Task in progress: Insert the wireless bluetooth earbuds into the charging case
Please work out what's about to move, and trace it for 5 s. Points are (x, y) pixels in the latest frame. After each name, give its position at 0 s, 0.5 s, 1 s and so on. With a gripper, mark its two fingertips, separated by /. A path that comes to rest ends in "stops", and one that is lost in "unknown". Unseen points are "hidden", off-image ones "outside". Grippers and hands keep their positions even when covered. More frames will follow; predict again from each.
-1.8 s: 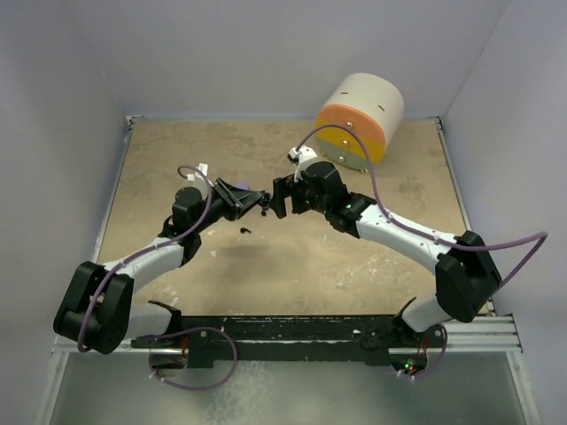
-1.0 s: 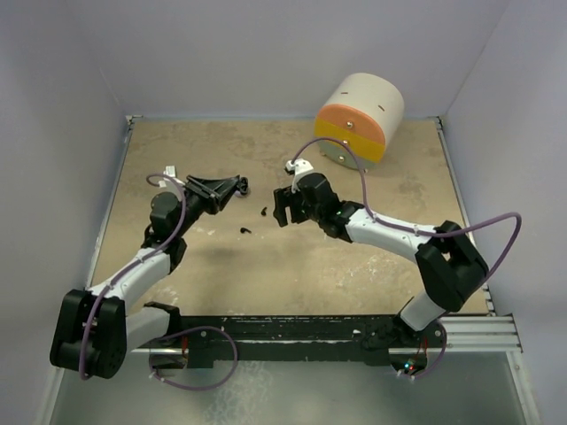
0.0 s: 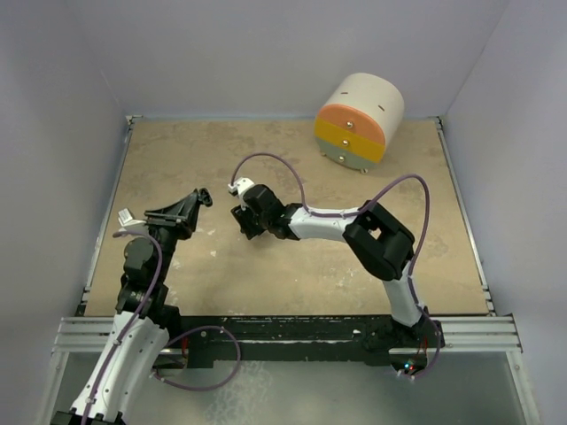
black charging case: (205, 197) (204, 200) (204, 201) (205, 202) (206, 203) (222, 201) (231, 198) (232, 196) (232, 196) (236, 194) (250, 189)
robot's left gripper: (197, 197)/(195, 194) (196, 200)/(195, 197) (196, 201)/(194, 197) (196, 202)/(194, 198) (198, 202)/(196, 198) (217, 203)/(216, 198) (225, 194)/(224, 190) (225, 193)/(224, 189) (224, 193)/(223, 189) (224, 193)/(223, 189) (233, 194)/(232, 190)
robot's right gripper: (242, 229)/(253, 220) (239, 231)/(248, 223) (240, 231)/(247, 225) (242, 230)/(246, 226) (245, 231)/(248, 228) (256, 198)/(260, 196) (272, 181)/(276, 179) (273, 181)/(277, 179) stops

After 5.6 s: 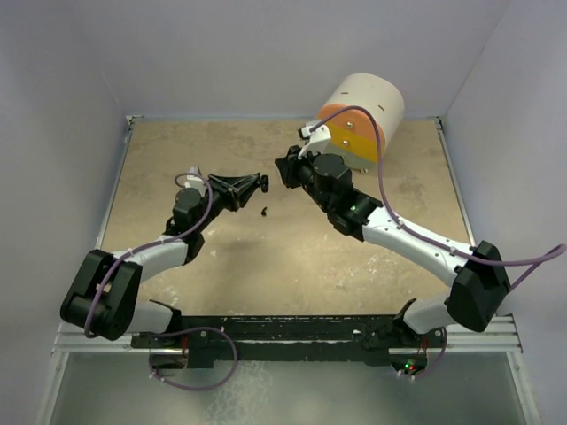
black charging case: (264, 183) (276, 175) stops
robot's left gripper: (258, 181)/(257, 176) (269, 172)/(268, 168) (271, 173)/(270, 169) (271, 175)/(270, 170) (271, 173)/(269, 169) (271, 174)/(269, 170) (271, 174)/(269, 169) (274, 172)/(271, 168) stops

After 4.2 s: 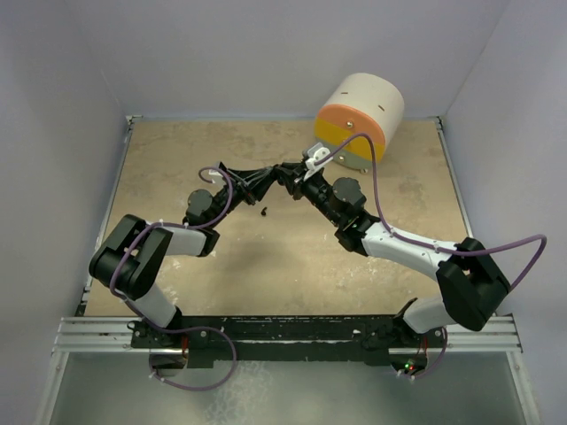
robot's right gripper: (277, 167)/(280, 164) (277, 170)/(281, 167) (277, 171)/(281, 168) (276, 174)/(281, 169) (274, 176)/(282, 169) (277, 173)/(297, 157) (285, 168)/(313, 159) (287, 177)/(317, 170) (289, 181)/(319, 176) stops

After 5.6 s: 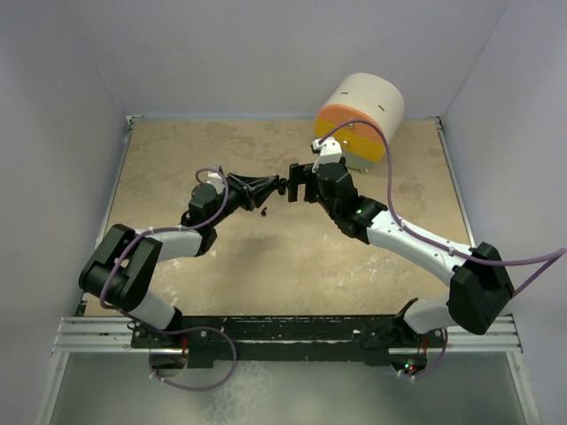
black charging case: (282, 187) (282, 187) (282, 188) (282, 188) (282, 188) (272, 186) (251, 188) (234, 193) (230, 202) (225, 200) (222, 199)
robot's left gripper: (276, 183)/(275, 179) (276, 183)/(275, 179) (276, 185)/(275, 180) (276, 184)/(275, 179) (276, 184)/(275, 180) (272, 182)/(271, 178) (236, 183)/(235, 179) (226, 195)/(225, 190) (222, 200)/(222, 196) (215, 193)/(215, 189) (215, 196)/(214, 192)
robot's right gripper: (288, 182)/(319, 177) (288, 182)/(318, 176) (286, 183)/(317, 177) (285, 183)/(316, 176) (283, 184)/(313, 177) (285, 177)/(316, 172) (276, 198)/(303, 191) (255, 202)/(278, 193) (248, 212)/(270, 202) (246, 223)/(268, 213) (236, 224)/(257, 213)

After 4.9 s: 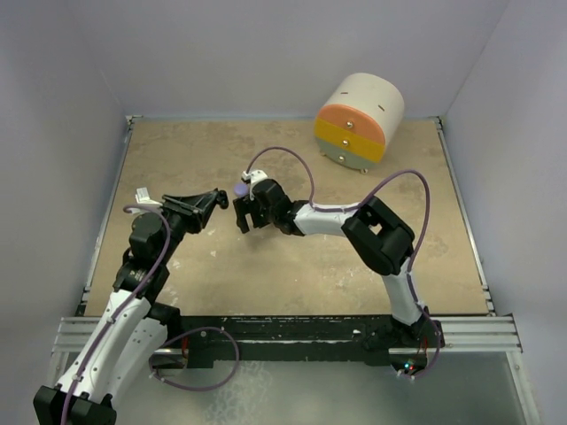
black charging case: (222, 199) (222, 200) (220, 195) (211, 188) (208, 188) (206, 187) (206, 188) (206, 188) (209, 190) (223, 192) (243, 194)
robot's left gripper: (215, 196)/(215, 192) (215, 197)/(214, 193) (213, 195)/(213, 191) (199, 184)/(199, 180) (199, 186)/(199, 182) (197, 186)/(196, 182) (196, 186)/(196, 182) (196, 186)/(196, 182) (199, 187)/(198, 183) (211, 187)/(211, 182) (238, 190)/(238, 186)
robot's right gripper: (238, 224)/(259, 213) (233, 224)/(255, 213) (236, 210)/(260, 201) (240, 215)/(262, 211) (246, 212)/(262, 210) (250, 209)/(261, 208) (254, 208)/(262, 207) (256, 208)/(262, 208) (259, 209)/(262, 208) (274, 206)/(277, 205) (287, 175)/(290, 175)

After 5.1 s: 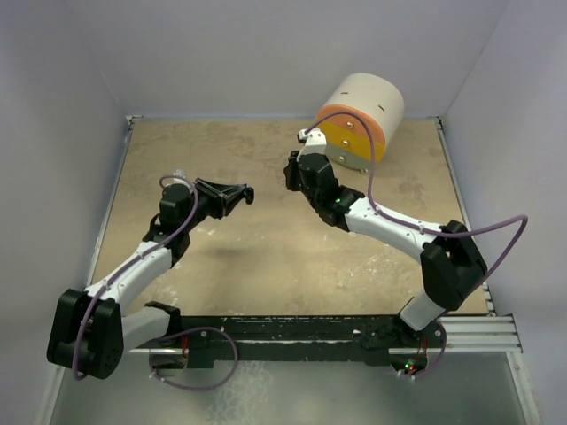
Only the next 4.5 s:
black charging case: (249, 195) (267, 194) (278, 192) (253, 184) (245, 189) (244, 197) (244, 202) stops
robot's left gripper: (243, 191)/(244, 187) (261, 190)/(262, 186) (272, 188)/(272, 183) (245, 181)/(245, 176) (237, 194)/(237, 190) (236, 196)/(236, 192) stops
robot's right gripper: (286, 169)/(290, 168) (286, 168)/(290, 168) (287, 165)/(291, 164) (291, 187)/(294, 186) (296, 220)/(299, 220) (290, 223)/(301, 220) (289, 225)/(303, 223) (293, 227)/(306, 225) (295, 227)/(309, 225) (298, 229)/(311, 227)

